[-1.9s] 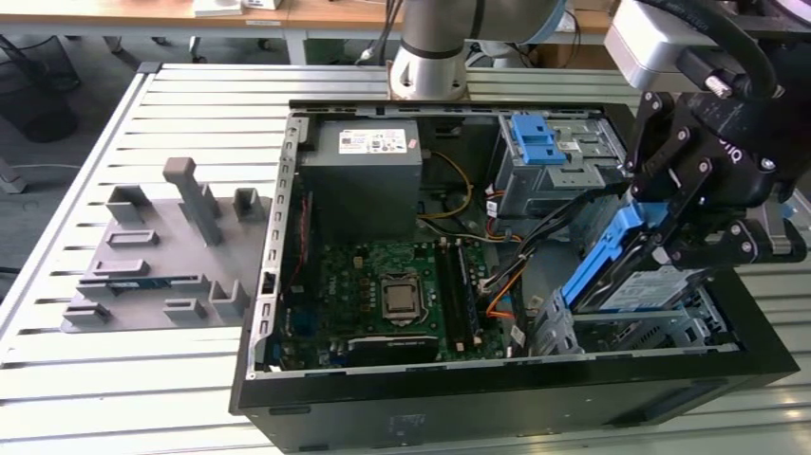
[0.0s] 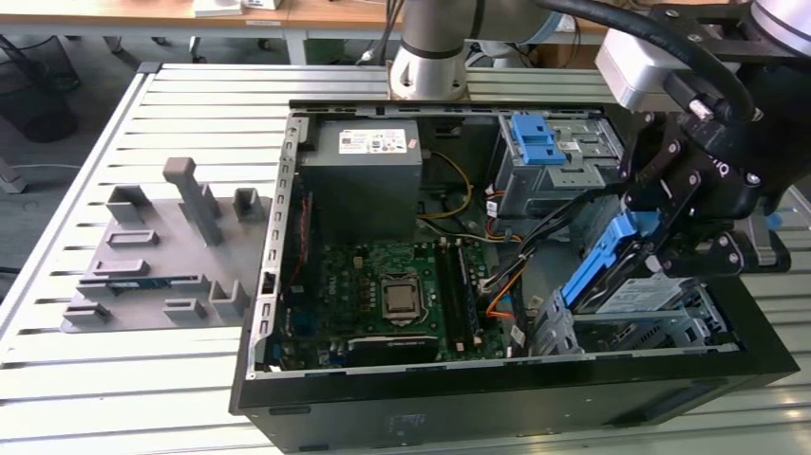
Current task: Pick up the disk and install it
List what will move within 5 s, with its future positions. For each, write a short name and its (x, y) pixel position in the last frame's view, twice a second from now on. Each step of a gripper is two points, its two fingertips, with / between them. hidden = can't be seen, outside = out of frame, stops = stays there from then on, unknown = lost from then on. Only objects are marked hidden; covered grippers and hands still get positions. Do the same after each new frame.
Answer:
hard disk in blue caddy: (642, 270) (640, 273) (637, 276) (635, 279) (632, 282) (630, 285) (628, 287) (625, 290) (623, 293) (620, 296) (617, 299)
gripper: (617, 239)/(629, 269) (615, 242)/(627, 271) (613, 244)/(625, 274) (610, 248)/(622, 277) (608, 250)/(620, 280) (606, 253)/(617, 282) (604, 256)/(615, 285) (602, 259)/(613, 288) (599, 262)/(610, 290) (597, 265)/(608, 293) (595, 268)/(605, 296)

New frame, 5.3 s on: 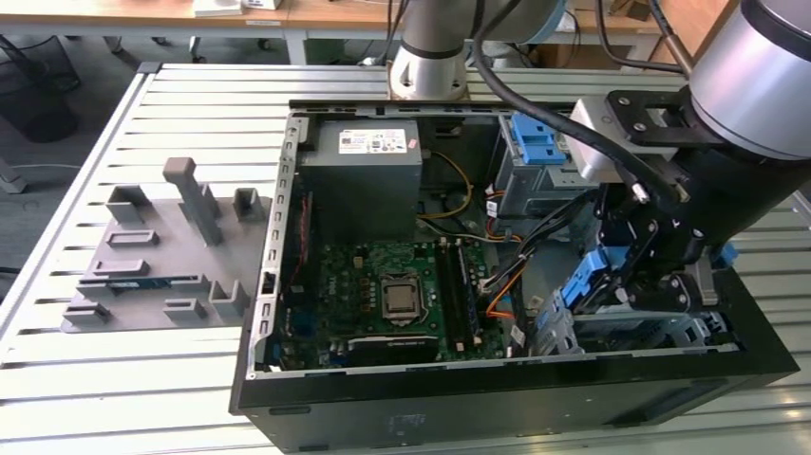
hard disk in blue caddy: (616, 301) (615, 302) (613, 303) (612, 305) (611, 306) (610, 308) (608, 310) (608, 310) (607, 311) (599, 323) (597, 325)

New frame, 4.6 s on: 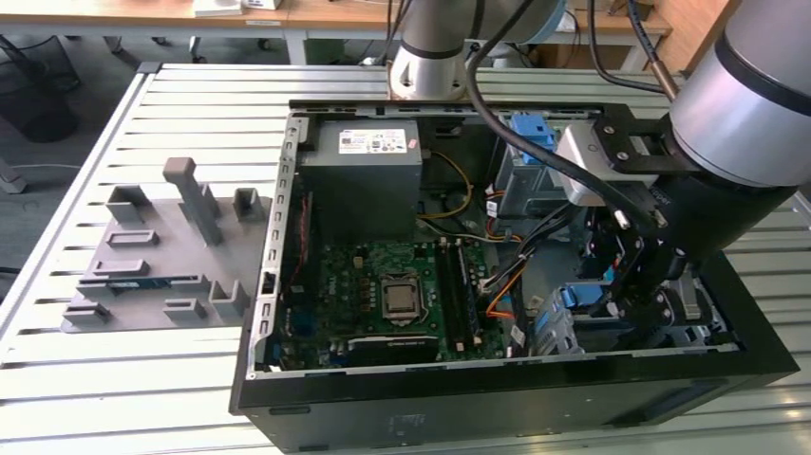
gripper: (585, 276)/(597, 311) (585, 276)/(597, 310) (587, 285)/(593, 302) (590, 293)/(590, 295) (587, 297)/(588, 297) (586, 299)/(586, 299) (586, 299)/(586, 300) (589, 295)/(589, 295) stops

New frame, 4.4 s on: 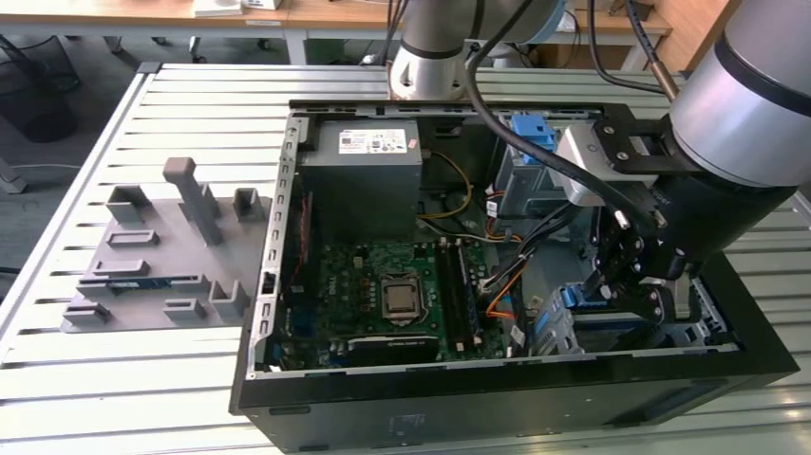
gripper: (590, 293)/(591, 293) (590, 293)/(591, 293) (594, 293)/(594, 293) (611, 292)/(611, 292) (619, 290)/(619, 291) (625, 284)/(626, 284) (637, 281)/(637, 281) (650, 278)/(651, 279) (655, 272)/(655, 273) (660, 261)/(660, 262) (658, 252)/(658, 253)

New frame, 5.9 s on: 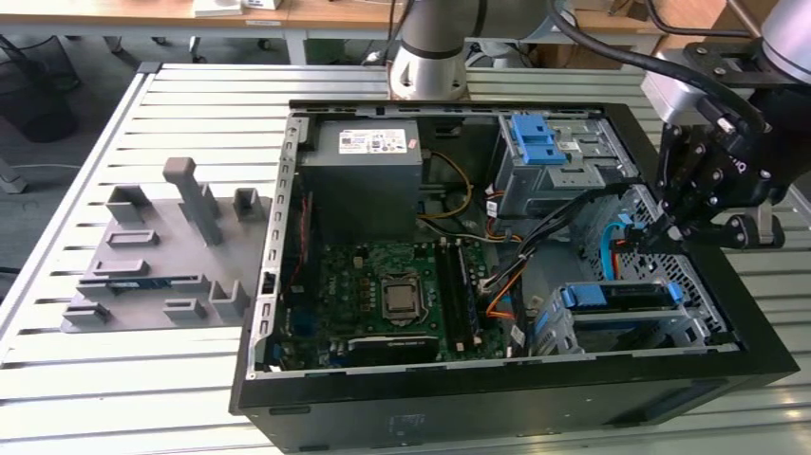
gripper: (654, 240)/(655, 240) (653, 238)/(655, 242) (651, 234)/(657, 247) (648, 228)/(657, 248) (646, 230)/(656, 249) (644, 231)/(653, 250) (642, 233)/(651, 251) (642, 237)/(645, 243) (639, 232)/(642, 238) (641, 239)/(644, 245) (645, 255)/(647, 261)

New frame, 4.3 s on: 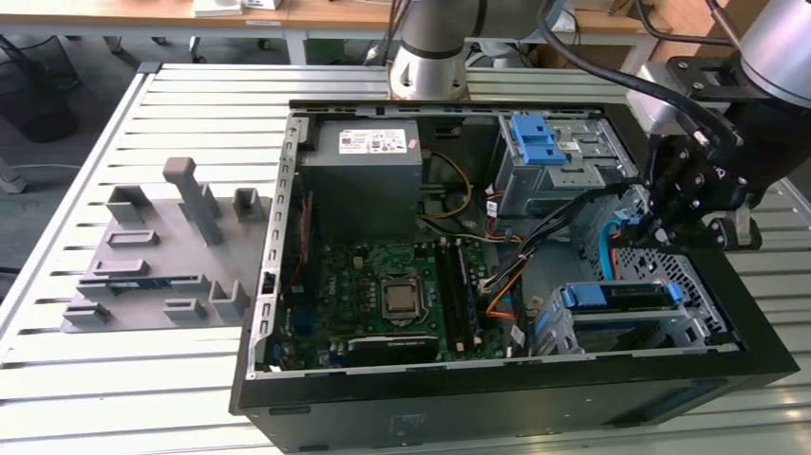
power cable with black connector: (617, 252) (619, 253) (622, 254) (623, 256) (624, 258) (627, 260) (629, 262) stops
gripper: (640, 235)/(642, 241) (643, 249)/(646, 255) (645, 255)/(648, 262) (645, 257)/(647, 263) (644, 259)/(647, 266) (645, 266)/(648, 272) (645, 272)/(648, 279) stops

